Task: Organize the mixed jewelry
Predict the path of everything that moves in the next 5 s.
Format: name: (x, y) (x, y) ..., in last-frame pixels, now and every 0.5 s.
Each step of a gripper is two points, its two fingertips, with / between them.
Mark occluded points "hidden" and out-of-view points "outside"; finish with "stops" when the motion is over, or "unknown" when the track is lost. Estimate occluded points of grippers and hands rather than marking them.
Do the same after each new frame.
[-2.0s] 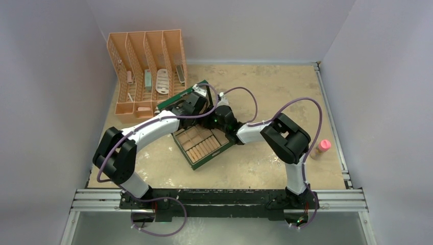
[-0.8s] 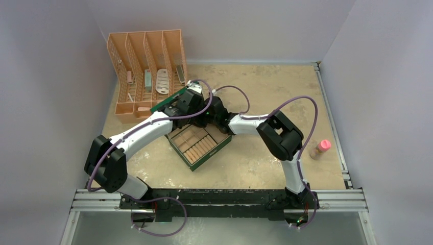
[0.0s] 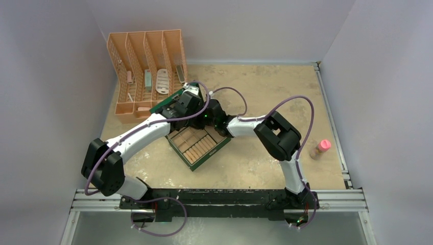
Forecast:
robot's left gripper: (180, 118)/(184, 119) (179, 121)/(182, 122) (178, 124)/(180, 125) (178, 123)/(179, 123) (179, 120)/(181, 121) (179, 120)/(182, 121) (177, 122)/(182, 124) (177, 124)/(181, 125) (176, 123)/(180, 124) (176, 112)/(182, 113) (158, 106)/(172, 105)
robot's right gripper: (182, 122)/(183, 123) (182, 125)/(182, 125) (181, 126)/(181, 126) (181, 126)/(181, 126) (181, 126)/(181, 126) (181, 126)/(181, 126) (182, 127)/(182, 127) (185, 131)/(185, 131) (189, 132)/(191, 133) (193, 128)/(195, 128) (193, 106)/(203, 107)

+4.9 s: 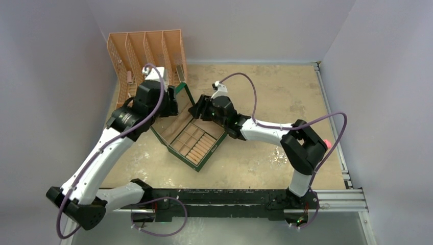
green jewelry box: (188, 127) (189, 127) (190, 128) (193, 131) (197, 130) stops
robot's left gripper: (163, 105)/(176, 104) (143, 128)/(157, 122) (148, 131)/(162, 126) (152, 123)/(165, 119) (167, 110)/(180, 109) (162, 106)/(176, 105) (163, 115)/(177, 113) (172, 123)/(184, 122) (174, 123)/(186, 123) (174, 124)/(186, 124) (178, 123)/(189, 123)
robot's right gripper: (190, 109)/(200, 110) (202, 114)/(213, 113) (206, 125)/(214, 124) (211, 136)/(218, 137) (218, 133)/(226, 135) (236, 118)/(246, 123) (278, 125)/(282, 129) (283, 135)/(285, 137) (282, 132)/(285, 135) (284, 133)/(284, 133) (287, 127)/(287, 127)

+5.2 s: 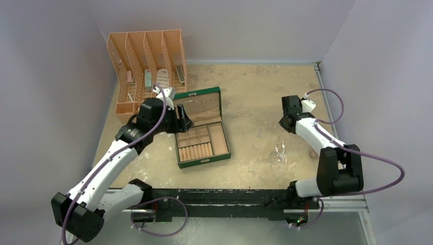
silver chain necklace: (280, 154) (280, 153) (280, 153) (280, 154) (280, 153) (279, 151) (278, 147) (276, 146) (275, 145) stops
robot's left gripper: (182, 123)/(193, 123) (196, 119)/(204, 120) (198, 118)/(206, 120) (198, 118)/(206, 120) (200, 119)/(206, 121) (214, 124)/(220, 125) (242, 128)/(248, 131) (260, 127)/(268, 130) (262, 128)/(270, 132) (266, 127)/(273, 130) (266, 130)/(267, 131)
robot's right gripper: (287, 125)/(287, 125) (286, 115)/(286, 115) (280, 126)/(283, 128) (279, 133)/(280, 133) (276, 133)/(276, 133) (275, 129)/(275, 129) (272, 125)/(272, 125) (271, 123)/(271, 123) (270, 122)/(270, 122) (268, 121)/(268, 121) (266, 122)/(266, 122)

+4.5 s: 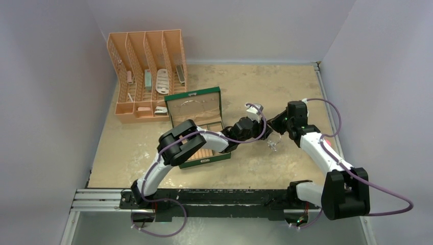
silver chain necklace: (273, 143) (272, 143) (272, 143) (272, 145) (270, 147) (268, 149) (268, 148) (268, 149) (267, 148) (265, 144) (264, 139)
robot's left gripper: (266, 127)/(272, 130) (266, 130)/(267, 131) (262, 125)/(263, 126) (256, 128)/(257, 129) (250, 126)/(251, 126) (247, 123)/(248, 123) (247, 123)/(249, 123) (247, 123)/(249, 123) (248, 123)/(249, 123) (248, 123)/(250, 124) (256, 128)/(260, 130)
robot's right gripper: (268, 121)/(268, 121) (266, 122)/(266, 122) (269, 125)/(272, 128) (269, 130)/(274, 133) (258, 140)/(262, 143) (260, 142)/(264, 144) (266, 140)/(269, 141) (263, 141)/(267, 142) (265, 140)/(265, 140) (267, 135)/(267, 135) (268, 132)/(268, 132)

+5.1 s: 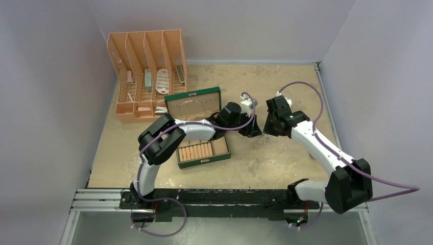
silver chain necklace: (264, 139) (265, 136) (267, 132) (265, 131) (253, 124) (235, 114) (221, 113) (217, 118) (210, 118) (206, 116) (207, 115)
robot's left gripper: (257, 130)/(261, 133) (262, 131)/(267, 135) (260, 128)/(266, 131) (261, 122)/(261, 122) (252, 107)/(252, 107) (238, 95)/(238, 96) (225, 95)/(225, 96) (216, 99)/(217, 99) (209, 99)/(210, 99) (209, 100)/(209, 100) (205, 103)/(205, 103)
robot's right gripper: (267, 132)/(267, 132) (268, 127)/(268, 127) (271, 122)/(271, 122) (274, 121)/(274, 121) (257, 114)/(257, 114) (241, 105)/(243, 105) (232, 106)/(238, 102) (215, 107)/(221, 103) (209, 105)/(213, 102) (206, 104)/(208, 102) (208, 103)/(208, 103)

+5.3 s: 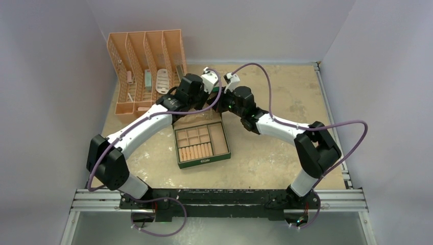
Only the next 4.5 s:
robot's left gripper: (203, 99)/(204, 99) (202, 96)/(203, 97) (202, 96)/(203, 97) (201, 96)/(203, 98) (199, 96)/(203, 98) (199, 96)/(203, 98) (200, 97)/(205, 99) (200, 95)/(205, 97) (196, 105)/(201, 106) (192, 115)/(198, 117)
robot's right gripper: (208, 101)/(208, 101) (209, 99)/(209, 99) (210, 99)/(210, 99) (212, 96)/(212, 96) (214, 93)/(214, 93) (215, 93)/(215, 93) (216, 94)/(216, 94) (217, 101)/(219, 102) (218, 104)/(224, 105) (213, 114)/(220, 114)

